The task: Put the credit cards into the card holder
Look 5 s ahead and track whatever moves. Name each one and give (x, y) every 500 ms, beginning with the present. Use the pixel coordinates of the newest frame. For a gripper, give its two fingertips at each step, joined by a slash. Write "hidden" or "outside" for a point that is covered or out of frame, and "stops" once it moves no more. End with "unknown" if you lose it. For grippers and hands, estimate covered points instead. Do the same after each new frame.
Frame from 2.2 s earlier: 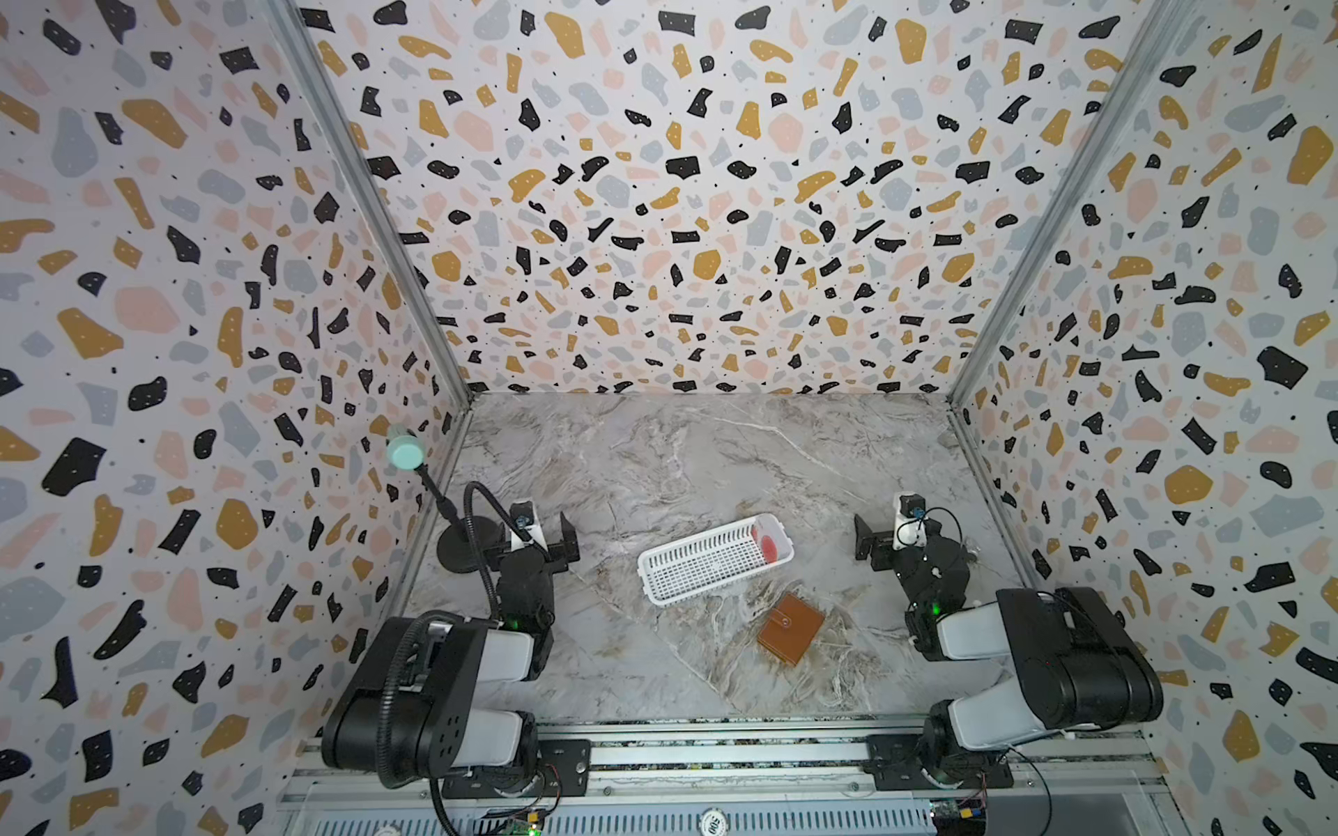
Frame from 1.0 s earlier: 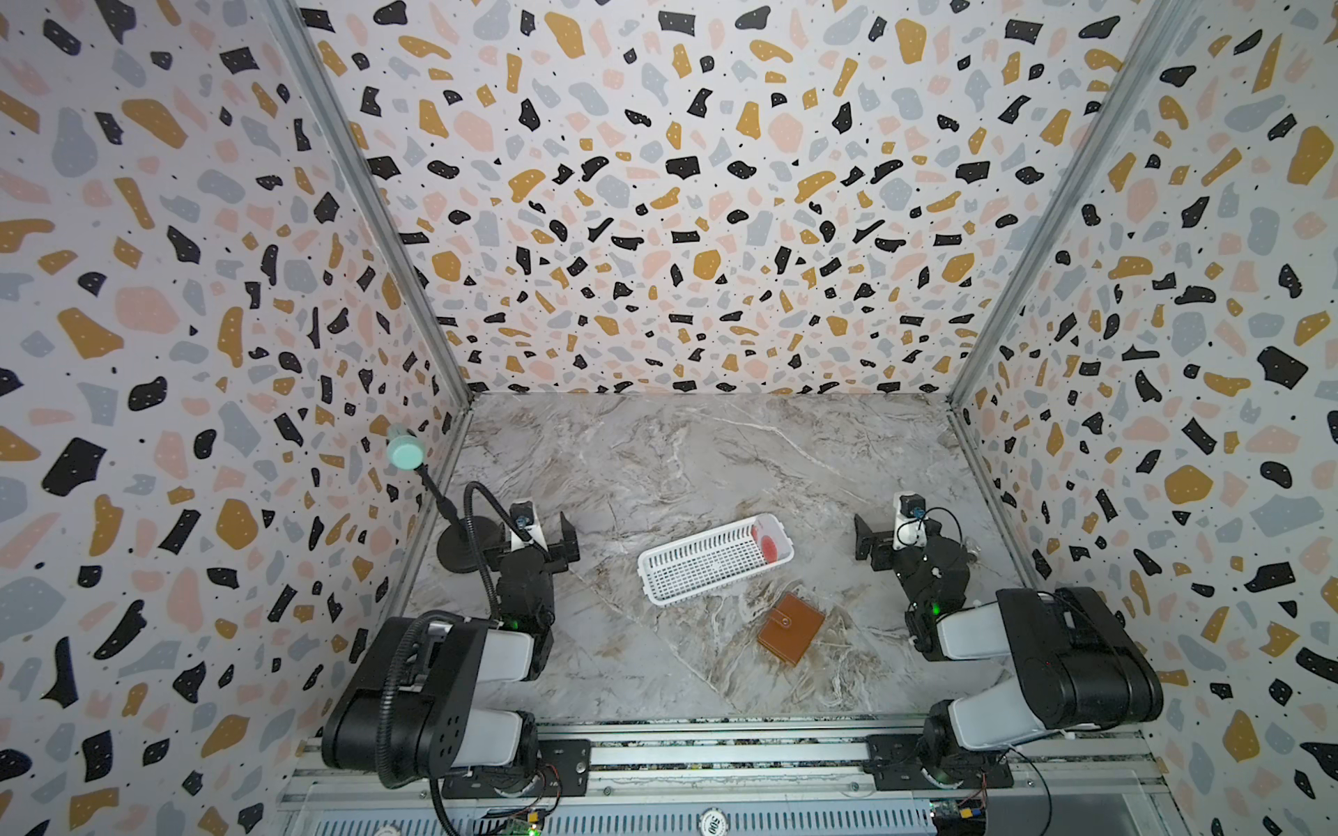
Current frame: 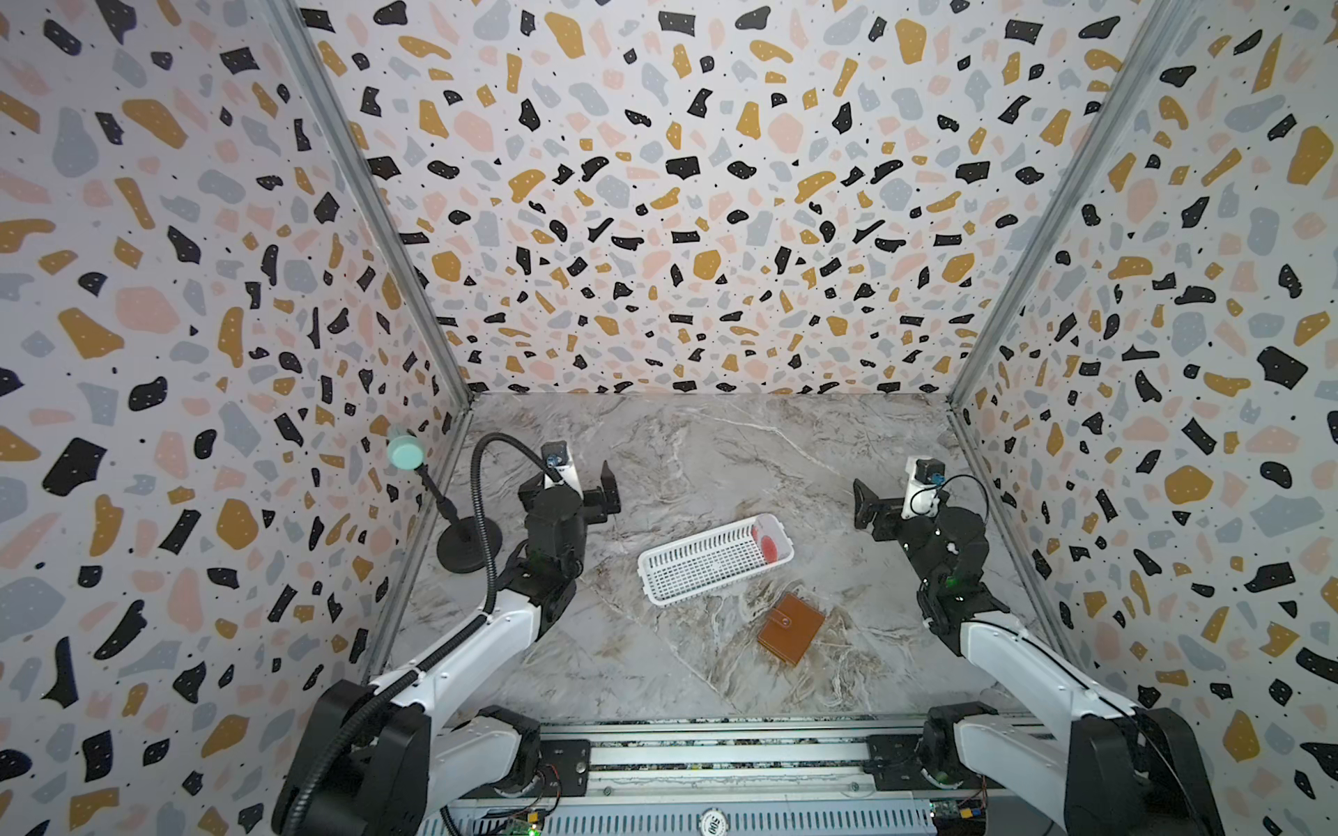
robot's left gripper: (550, 471)/(607, 466) (657, 538)/(702, 539) (716, 620)/(757, 620) (741, 650)/(776, 650) (760, 662)/(792, 659) (753, 656)/(785, 651) (725, 646)/(760, 639) (736, 651)/(769, 645) (738, 655)/(770, 649) (743, 645)/(771, 637) (735, 648)/(762, 639)
robot's right gripper: (863, 482)/(913, 481) (807, 552)/(837, 553) (807, 587)/(825, 590) (815, 605)/(826, 607) (816, 610)/(822, 612) (801, 629)/(806, 629) (768, 661)/(773, 660) (790, 608)/(797, 608) (794, 616)/(801, 616) (792, 620)/(798, 620) (779, 641)/(785, 640)

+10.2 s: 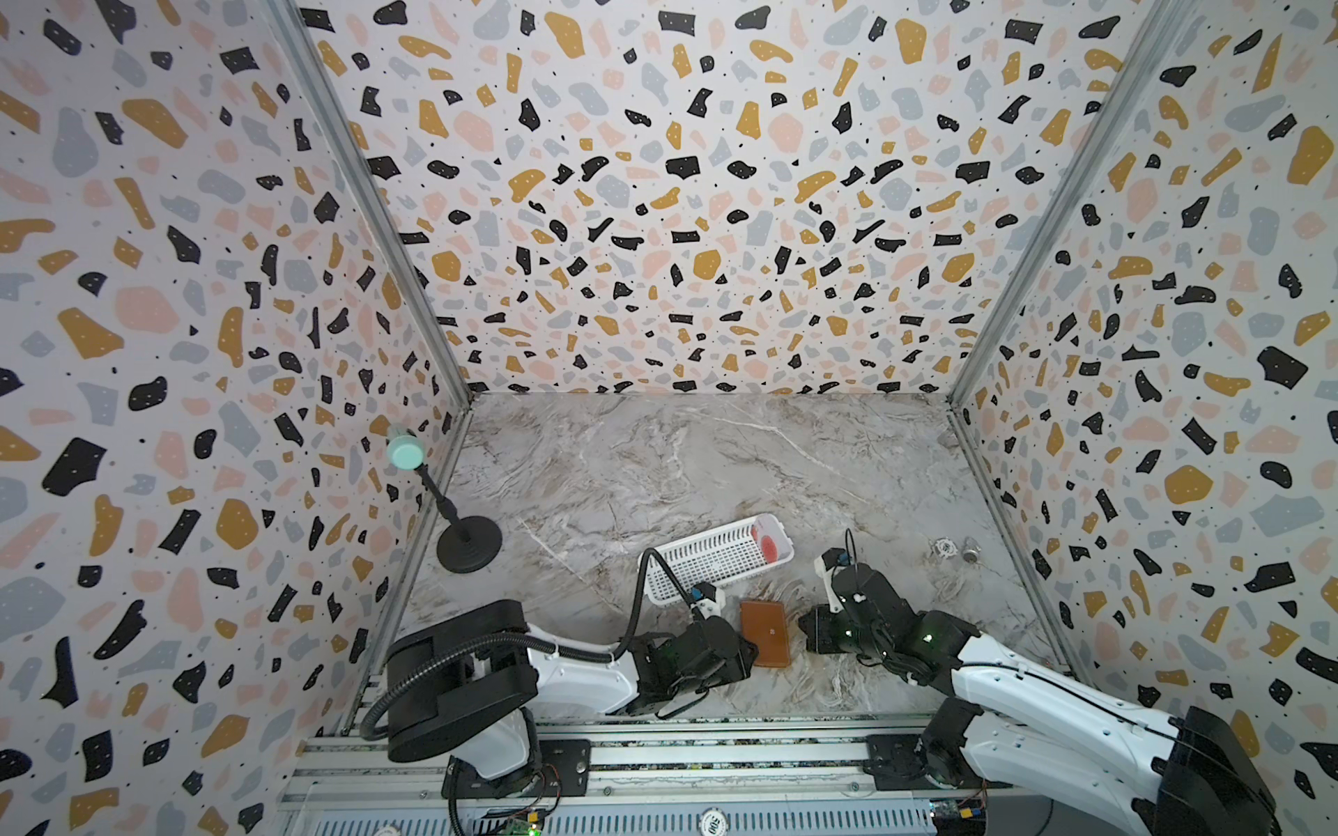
robot's left gripper: (747, 652)/(756, 650) (733, 655)/(762, 650) (731, 650)/(764, 644) (735, 647)/(767, 641) (739, 641)/(774, 636) (738, 641)/(773, 637) (724, 636)/(751, 631) (716, 641)/(735, 637) (705, 648)/(725, 643) stops
robot's right gripper: (799, 618)/(799, 618) (793, 611)/(793, 611) (772, 608)/(772, 607) (778, 612)/(778, 612) (775, 608)/(775, 608) (773, 607)/(773, 607) (775, 607)/(775, 607) (770, 616)/(786, 613) (749, 614)/(764, 611) (732, 623)/(749, 620) (721, 633)/(737, 630)

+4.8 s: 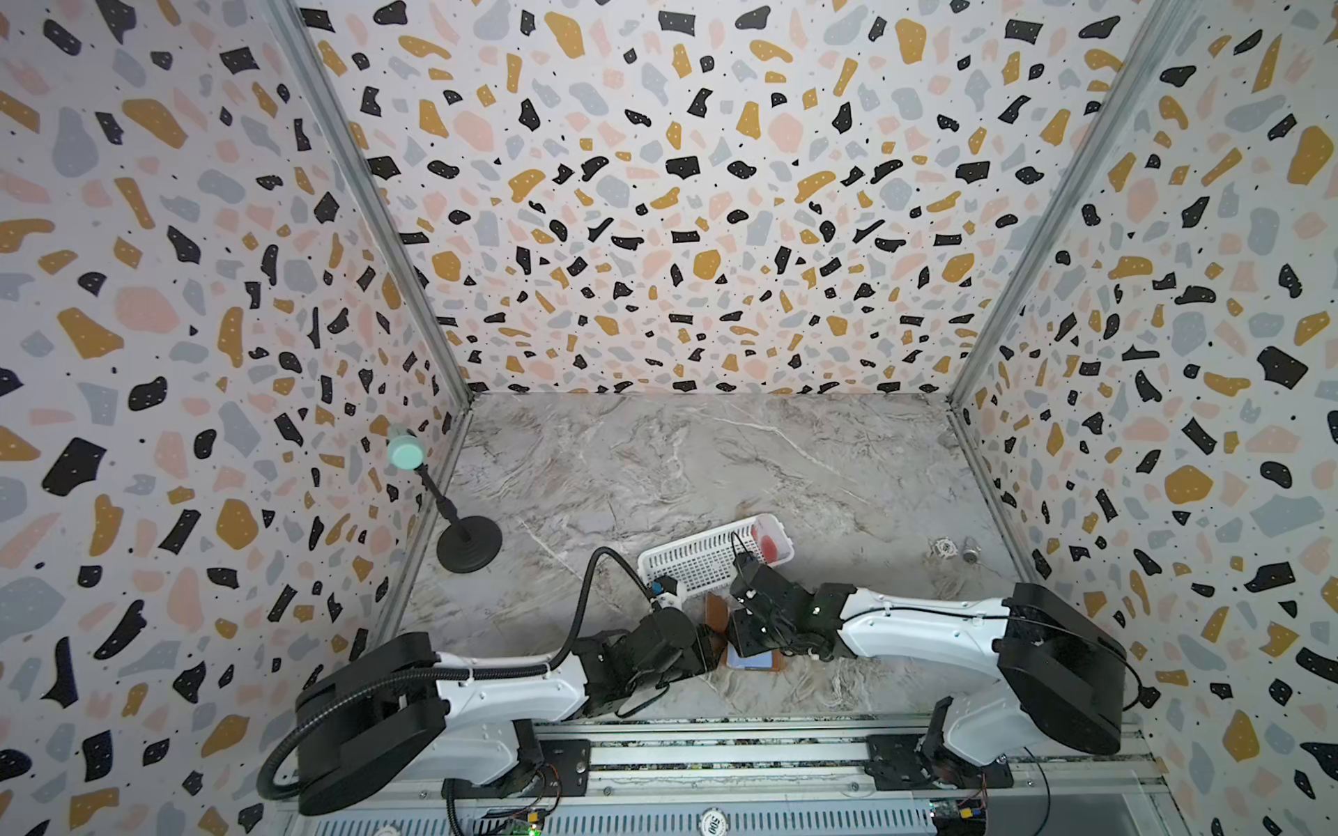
robot's left gripper: (705, 646)/(725, 640) (688, 632)/(703, 627) (707, 627)/(715, 624) (705, 634)/(711, 632) (708, 650)/(714, 649) (709, 656)/(718, 654) (700, 616)/(713, 614) (707, 645)/(720, 644) (719, 651)/(731, 649) (722, 651)/(734, 650) (715, 637)/(728, 635)
robot's right gripper: (723, 629)/(740, 626) (716, 631)/(733, 628) (717, 631)/(733, 628) (736, 624)/(748, 622) (754, 627)/(764, 626) stops

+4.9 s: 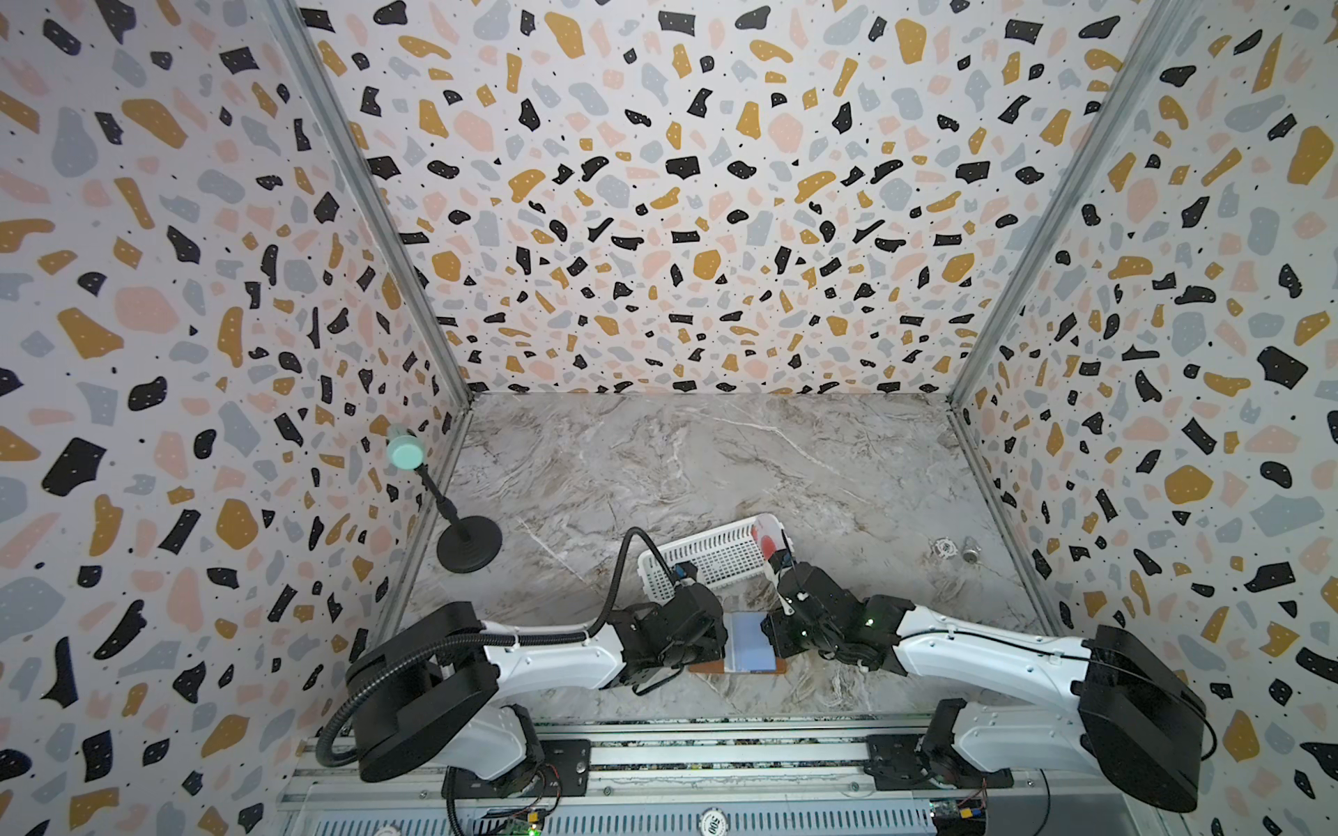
robot's left gripper: (714, 637)/(727, 635) (716, 640)/(729, 639) (721, 638)/(735, 637) (726, 621)/(741, 621) (733, 584)/(749, 584) (732, 546)/(743, 546) (744, 549)/(754, 549) stops
robot's right gripper: (760, 622)/(768, 620) (764, 633)/(772, 631) (765, 628)/(774, 627) (761, 606)/(769, 604) (761, 583)/(770, 581) (782, 540)/(796, 539) (769, 524)/(796, 520) (761, 529)/(789, 524) (760, 533)/(787, 528) stops

